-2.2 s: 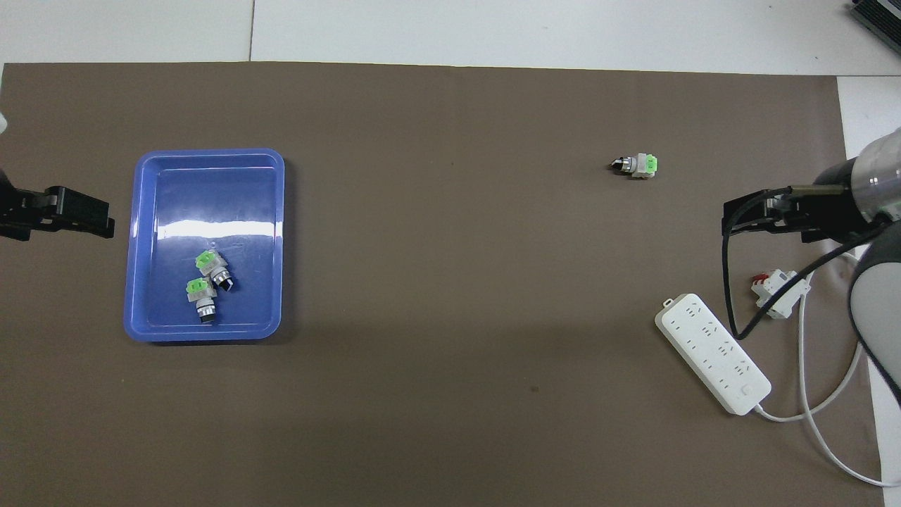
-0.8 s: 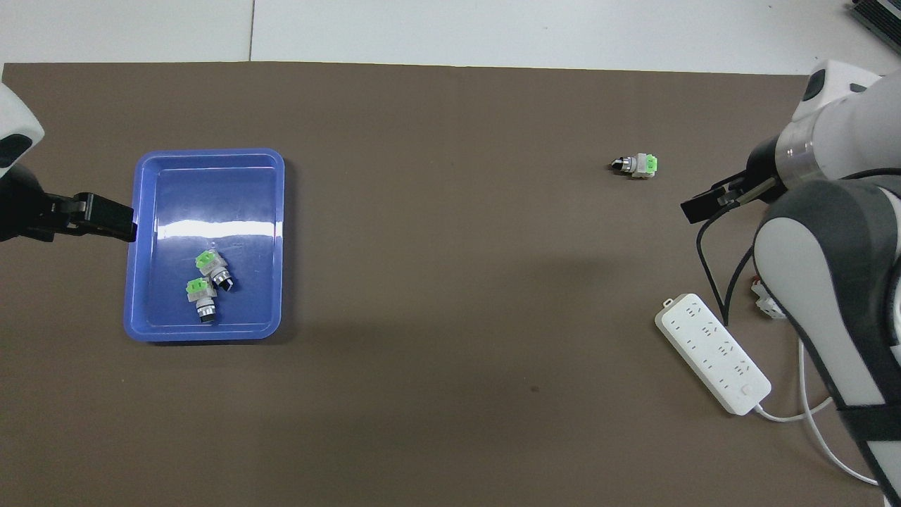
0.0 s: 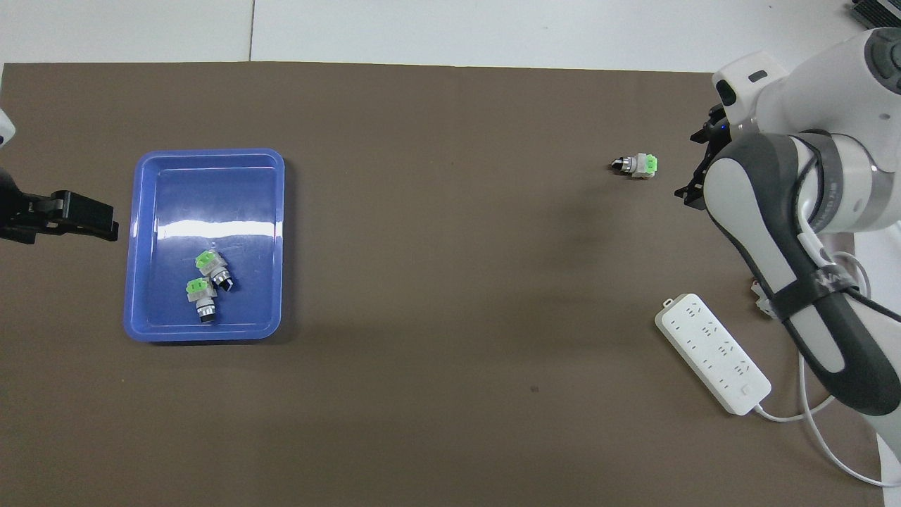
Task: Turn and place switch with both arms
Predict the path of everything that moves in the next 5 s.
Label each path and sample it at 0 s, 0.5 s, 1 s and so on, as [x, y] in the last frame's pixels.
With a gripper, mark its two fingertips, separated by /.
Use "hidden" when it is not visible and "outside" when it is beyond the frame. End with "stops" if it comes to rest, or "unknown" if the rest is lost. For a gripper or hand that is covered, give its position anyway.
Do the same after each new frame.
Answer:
green and grey rotary switch: [636, 166] [636, 166] [636, 166] [636, 166] [634, 163] [632, 159] [620, 154] [584, 168] [532, 193] [491, 212] [463, 227]
robot's left gripper: [113, 230]/[36, 233] [113, 230]/[36, 233] [113, 230]/[37, 233] [114, 230]/[37, 233] [114, 230]/[37, 233] [112, 229]/[35, 232] [115, 231]/[39, 234] [150, 236]/[83, 242] [241, 227]/[196, 251] [325, 212]/[297, 242] [365, 202]/[353, 228]
robot's right gripper: [691, 137]/[679, 188] [668, 133]/[667, 181] [648, 130]/[647, 177] [639, 140]/[637, 185] [636, 146]/[634, 185] [633, 151]/[632, 174] [619, 141]/[619, 165] [581, 159]/[582, 186] [520, 189]/[521, 218] [477, 198]/[475, 232] [460, 211]/[456, 245]

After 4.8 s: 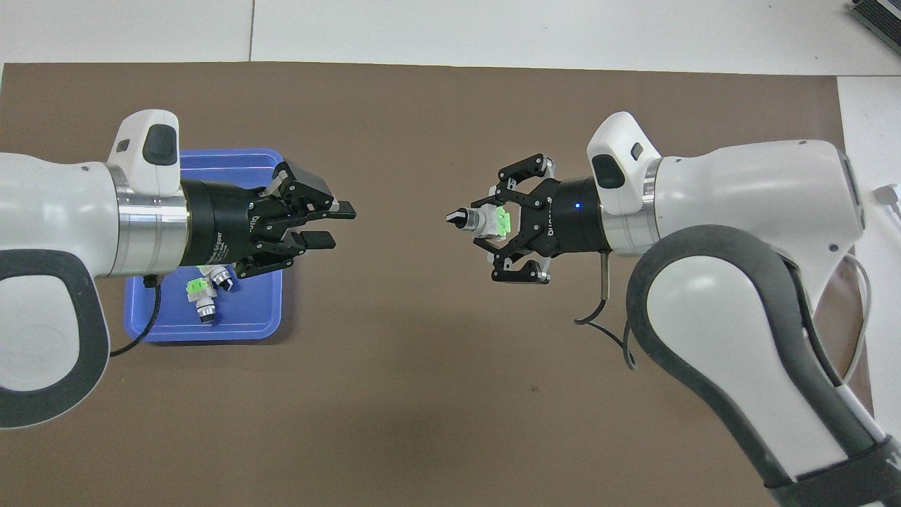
green and grey rotary switch: [481, 221] [450, 233] [436, 239] [438, 241] [441, 244] stops
robot's left gripper: [350, 207]/[332, 235] [399, 198]/[391, 225] [399, 208]/[396, 230] [401, 215]/[399, 237] [412, 226]/[410, 252] [421, 224]/[419, 253] [422, 230]/[420, 247] [416, 224]/[414, 248] [414, 229]/[412, 241] stops
robot's right gripper: [475, 206]/[472, 240] [440, 218]/[436, 252] [430, 223]/[425, 255] [431, 225]/[427, 258] [436, 227]/[431, 260] stops

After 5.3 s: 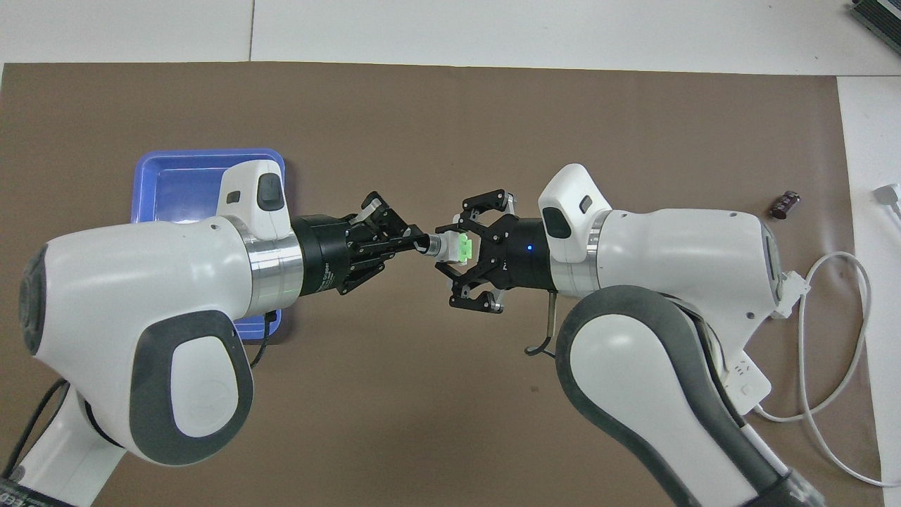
green and grey rotary switch: [445, 248] [445, 248] [445, 253] [446, 259] [446, 264] [446, 269] [444, 273] [374, 251] [242, 240] [154, 263] [147, 278]
robot's left gripper: [416, 229]/[413, 235] [418, 229]/[413, 233] [422, 236]/[417, 237] [427, 244]/[421, 243] [428, 250]/[422, 248] [430, 260]/[423, 257] [430, 274]/[424, 272] [355, 244]/[349, 242] [223, 230]/[216, 229] [127, 260]/[119, 260] [134, 269]/[105, 268]
robot's right gripper: [440, 230]/[435, 263] [440, 231]/[435, 263] [440, 236]/[436, 269] [441, 243]/[437, 276] [440, 248]/[437, 280] [442, 248]/[438, 279] [455, 213]/[444, 282] [481, 198]/[471, 267] [534, 172]/[532, 242] [572, 174]/[571, 242] [633, 159]/[610, 225]

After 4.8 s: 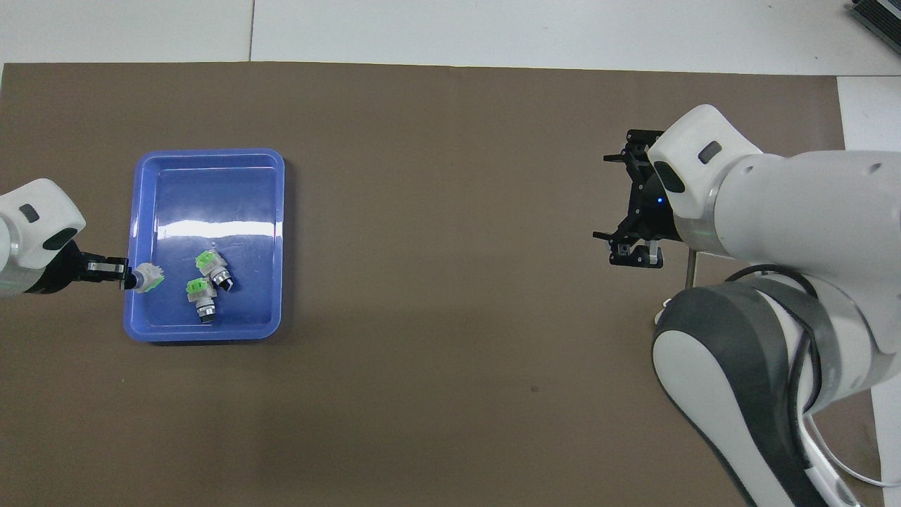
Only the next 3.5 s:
robot's left gripper: [129, 270]/[116, 270] [129, 255]/[65, 251] [107, 249]/[30, 248] [119, 258]/[37, 257] [120, 242]/[37, 242] [109, 219]/[27, 221] [115, 220]/[36, 223] [118, 237]/[40, 240]
robot's right gripper: [612, 161]/[601, 230] [691, 160]/[642, 209] [754, 190]/[688, 196] [812, 216]/[735, 206] [831, 236]/[753, 223] [812, 245]/[738, 232] stops

